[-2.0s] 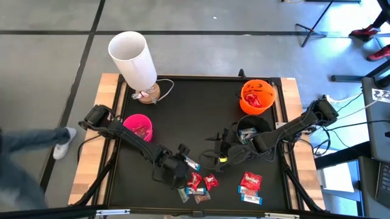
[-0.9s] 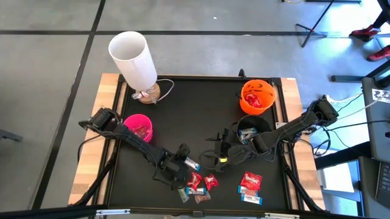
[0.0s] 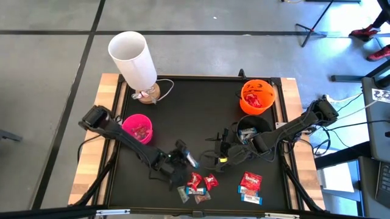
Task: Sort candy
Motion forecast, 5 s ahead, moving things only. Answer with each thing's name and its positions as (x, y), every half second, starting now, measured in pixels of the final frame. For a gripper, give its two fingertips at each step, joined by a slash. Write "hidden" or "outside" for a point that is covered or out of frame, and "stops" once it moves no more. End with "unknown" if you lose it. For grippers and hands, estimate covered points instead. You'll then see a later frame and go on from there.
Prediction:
blue and white candy bar: (191, 159) (186, 148) hidden hidden hidden (182, 138) (182, 138) (183, 138) (184, 141) (187, 142) hidden
left gripper: (188, 155)/(186, 158) (185, 144)/(183, 147) (183, 140)/(181, 143) (183, 140)/(181, 142) (181, 137)/(179, 140) (177, 134)/(175, 136) (178, 134)/(176, 137) (180, 134)/(178, 136) (182, 136)/(180, 138) (185, 137)/(183, 139) (186, 139)/(184, 142)
right gripper: (205, 139)/(202, 155) (200, 134)/(199, 149) (189, 134)/(188, 146) (185, 136)/(184, 144) (193, 138)/(192, 144) (198, 134)/(198, 137) (199, 133)/(199, 136) (199, 134)/(199, 137) (199, 135)/(199, 138) (199, 135)/(199, 139) (199, 136)/(198, 142)

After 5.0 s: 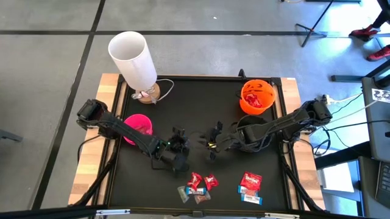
left gripper: (186, 139)/(184, 142) (184, 141)/(182, 143) (171, 147)/(173, 150) (171, 148)/(173, 150) (171, 148)/(173, 150) (172, 147)/(174, 149) (175, 148)/(178, 149) (176, 148)/(179, 150) (176, 147)/(180, 149) stops
right gripper: (199, 136)/(198, 142) (197, 139)/(195, 149) (197, 139)/(196, 150) (197, 139)/(196, 150) (197, 139)/(196, 150) (197, 139)/(196, 150) (194, 142)/(194, 153) stops

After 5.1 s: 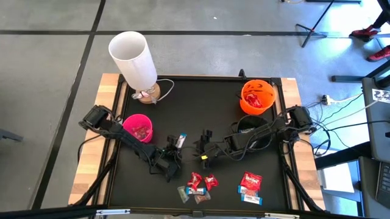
blue and white candy bar: (180, 141) (177, 141) (179, 145) hidden hidden hidden hidden hidden (209, 141) (225, 139) (240, 138)
left gripper: (177, 145)/(180, 147) (174, 146)/(177, 147) (178, 149)/(181, 151) (184, 153)/(187, 154) (185, 152)/(188, 154) (186, 152)/(189, 155) (184, 150)/(192, 158) (181, 152)/(185, 161) (178, 153)/(178, 162) (177, 151)/(176, 160) (176, 149)/(174, 158)
right gripper: (193, 143)/(193, 155) (192, 143)/(191, 155) (190, 143)/(190, 155) (189, 143)/(189, 155) (186, 146)/(187, 155) (186, 147)/(187, 152) (186, 148)/(187, 151) (196, 143)/(196, 146) (209, 138)/(210, 142) (224, 135)/(225, 141) (239, 132)/(240, 140)

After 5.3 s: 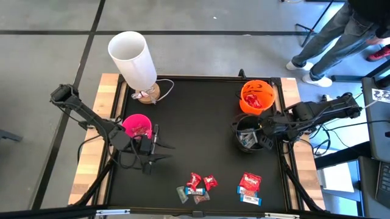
small red candy: (211, 181) (211, 181) (211, 181) (211, 181) (210, 183) (208, 181) (207, 177) (207, 157) (235, 106) (249, 99) (254, 98)
right gripper: (248, 130)/(249, 139) (239, 143)/(241, 153) (227, 162)/(231, 172) (210, 174)/(214, 184) (206, 178)/(210, 186) (206, 178)/(209, 183) (206, 176)/(207, 179) (207, 156)/(208, 159) (237, 106)/(238, 109) (249, 95)/(248, 103) (253, 91)/(251, 102)

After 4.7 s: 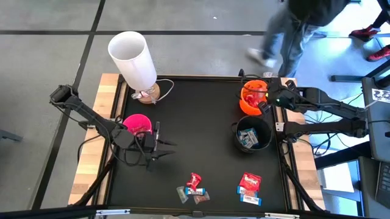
clear-wrapped pink candy: (250, 192) (250, 192) (250, 192) (250, 192) hidden hidden hidden (235, 176) (214, 158) (200, 146) (195, 143)
blue and white candy bar: (247, 191) (247, 191) (247, 191) (247, 191) (247, 191) hidden hidden hidden hidden (247, 183) (247, 183)
left gripper: (177, 144)/(175, 152) (177, 144)/(175, 152) (177, 144)/(175, 152) (177, 144)/(175, 152) (177, 144)/(175, 152) (177, 144)/(175, 152) (177, 144)/(175, 152) (177, 144)/(176, 152) (181, 143)/(180, 153) (191, 139)/(189, 150) (192, 137)/(191, 148)
right gripper: (254, 90)/(252, 100) (252, 92)/(251, 103) (240, 126)/(241, 136) (239, 169)/(243, 178) (243, 184)/(248, 192) (245, 186)/(248, 191) (245, 186)/(247, 189) (237, 176)/(239, 179) (217, 158)/(218, 161) (202, 145)/(202, 148) (197, 143)/(198, 146)

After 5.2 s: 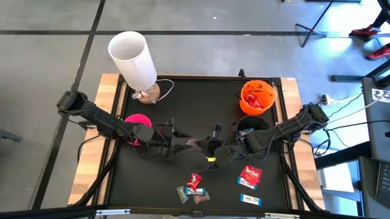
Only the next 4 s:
clear-wrapped pink candy: (193, 142) hidden hidden (187, 140) (165, 135) (143, 131) stops
left gripper: (193, 136)/(192, 147) (192, 136)/(192, 143) (191, 138)/(191, 140) (186, 137)/(186, 139) (165, 131)/(164, 135) (144, 125)/(142, 132) (156, 128)/(154, 137) (169, 137)/(168, 147) (175, 144)/(174, 154)
right gripper: (195, 142)/(196, 145) (192, 140)/(192, 143) (190, 140)/(191, 146) (192, 141)/(192, 152) (203, 148)/(204, 159) (214, 155)/(216, 167) (233, 175)/(237, 186) (244, 190)/(248, 200) (247, 193)/(250, 203)

